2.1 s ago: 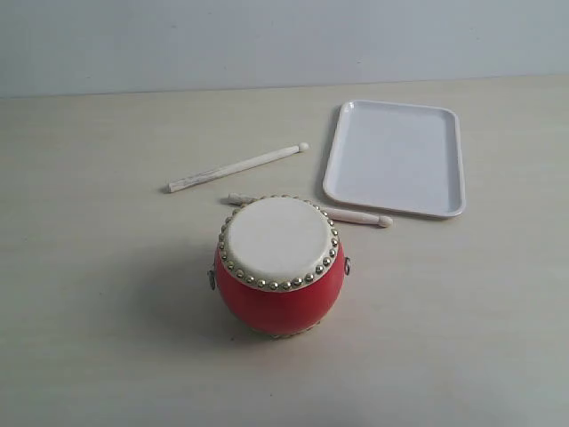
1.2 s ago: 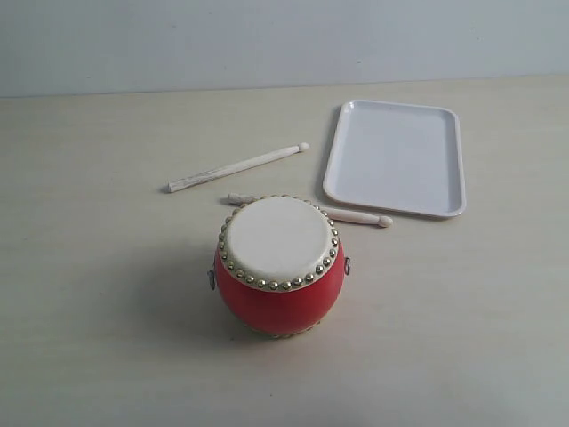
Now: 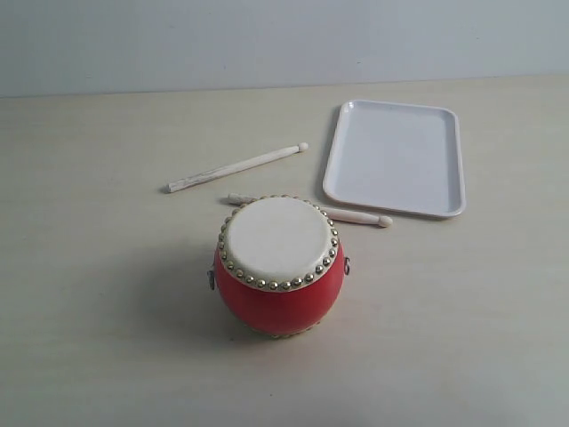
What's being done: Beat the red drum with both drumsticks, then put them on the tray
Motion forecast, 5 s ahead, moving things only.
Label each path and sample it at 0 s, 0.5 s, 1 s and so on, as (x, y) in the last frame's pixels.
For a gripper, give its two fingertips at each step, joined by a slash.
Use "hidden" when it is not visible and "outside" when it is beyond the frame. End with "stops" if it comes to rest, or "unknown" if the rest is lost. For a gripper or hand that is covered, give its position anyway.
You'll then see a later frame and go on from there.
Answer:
robot's left gripper: outside outside (92, 126)/(92, 126) (176, 127)/(176, 127) (274, 128)/(274, 145) (298, 167)/(290, 201) (297, 170)/(289, 204) (275, 121)/(275, 150) (251, 122)/(256, 151) (215, 120)/(232, 142) (216, 124)/(232, 145)

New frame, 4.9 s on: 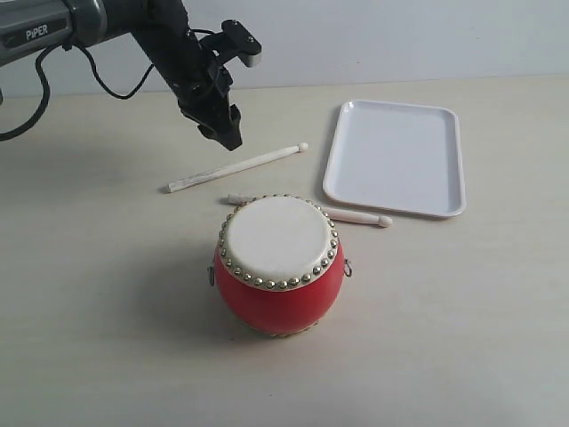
white drumstick: (237, 167) (237, 167) (237, 167) (237, 167) (237, 167) (237, 167) (237, 167) (237, 166) (234, 161) (225, 140) (216, 119)
robot's left gripper: (221, 124)/(236, 147) (201, 133)/(219, 153) (203, 132)/(219, 153) (198, 156)/(213, 177) (196, 163)/(211, 184) (197, 169)/(208, 185) (198, 171)/(207, 185) (200, 176)/(205, 184) (199, 165)/(204, 173) (190, 105)/(197, 113) (185, 91)/(195, 97)

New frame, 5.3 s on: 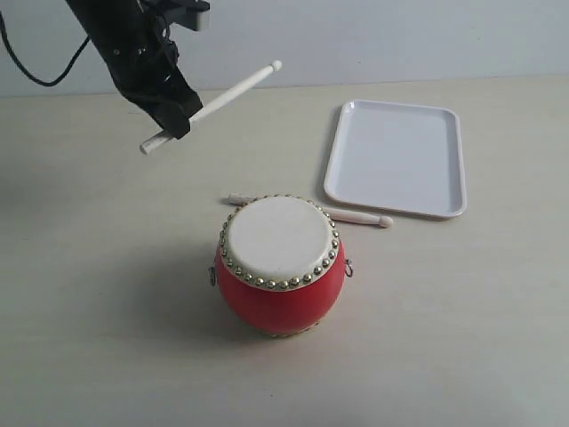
white drumstick: (211, 107) (202, 111) (195, 114) (195, 114) (201, 112) (202, 112) (202, 112) (202, 112) (202, 112) (203, 112) (200, 118)
robot's left gripper: (175, 127)/(184, 134) (161, 142)/(171, 149) (161, 142)/(171, 149) (161, 141)/(171, 148) (167, 141)/(177, 148) stops
robot's right gripper: outside outside outside outside outside outside outside (502, 71)/(507, 94) (528, 53)/(531, 76) (434, 109)/(433, 129) (357, 137)/(361, 155)

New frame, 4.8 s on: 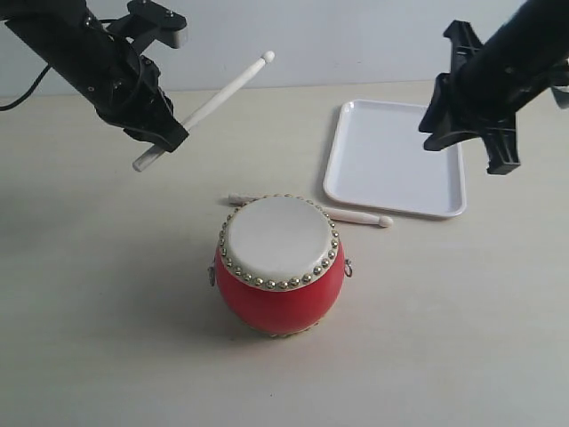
white drumstick: (203, 111) (196, 127) stops
red drum: (279, 265) (279, 265) (279, 265) (279, 265) (279, 265) (279, 265) (279, 265) (278, 266) (272, 268) stops
robot's left gripper: (168, 139)/(178, 147) (161, 152)/(170, 160) (157, 155)/(166, 163) stops
robot's right gripper: (420, 133)/(425, 151) (325, 151)/(330, 168) (322, 158)/(326, 174) (317, 164)/(320, 180) (328, 177)/(331, 193) (329, 189)/(339, 218) (326, 195)/(337, 226) (309, 186)/(318, 217) (300, 188)/(306, 219) (301, 195)/(306, 226) (299, 195)/(303, 222)

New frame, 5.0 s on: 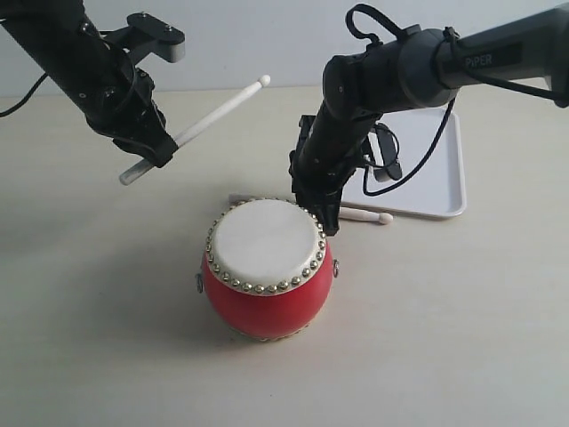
white drumstick: (194, 131) (194, 131) (196, 125) (198, 124) (200, 123) (201, 121) (200, 123) (192, 126) (181, 128) (178, 168) (174, 205)
white drumstick: (310, 209) (309, 202) (336, 154) (352, 136) (368, 118) (372, 115) (371, 114) (405, 101) (447, 85) (463, 154) (465, 232)
white tray: (396, 158) (396, 141) stops
robot's left gripper: (158, 155)/(167, 163) (158, 155)/(167, 163) (159, 151)/(168, 159) (160, 150)/(170, 158) (164, 150)/(174, 157) (166, 148)/(175, 155) (166, 148)/(175, 155) (162, 161)/(172, 168) (145, 154)/(156, 162) (149, 181)/(160, 191) (108, 239)/(120, 251)
robot's right gripper: (299, 195)/(303, 222) (300, 202)/(301, 213) (324, 156)/(329, 167) (350, 105)/(360, 114) (364, 113)/(378, 117) (364, 113)/(378, 117) (363, 112)/(377, 116) (399, 129)/(409, 118) (446, 98)/(454, 87) (461, 171)/(468, 160) (454, 277)/(462, 265)

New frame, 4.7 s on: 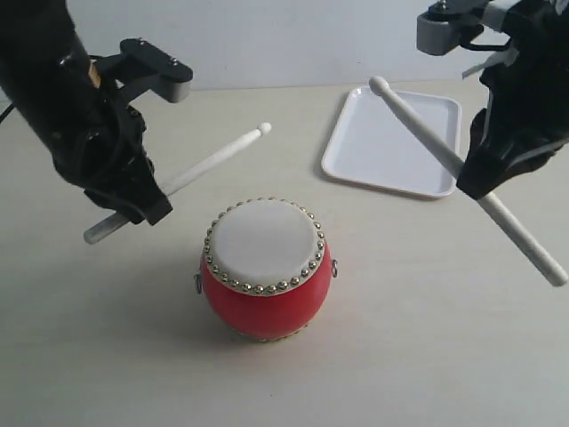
white drumstick: (176, 184) (172, 220) (161, 239) (148, 252) (132, 277) (137, 250) (136, 271) (133, 284) (115, 264) (100, 264) (109, 282)
white drumstick: (469, 181) (463, 266) (439, 288) (406, 279) (406, 279) (406, 279) (412, 270) (408, 242) (381, 233) (370, 260) (377, 216)
robot's left gripper: (135, 208)/(146, 219) (119, 258)/(130, 272) (109, 271)/(119, 287) (100, 283)/(112, 297) (85, 308)/(98, 322) (99, 289)/(112, 305) (86, 328)/(99, 344) (85, 326)/(98, 342) (68, 310)/(83, 326) (46, 313)/(62, 328) (48, 312)/(64, 327)
robot's right gripper: (463, 195)/(472, 185) (447, 306)/(454, 292) (417, 278)/(426, 265) (401, 295)/(409, 279) (402, 294)/(410, 279) (402, 294)/(410, 279) (402, 294)/(410, 279) (407, 259)/(414, 244) (375, 238)/(383, 224) (371, 288)/(379, 275) (380, 217)/(389, 203)

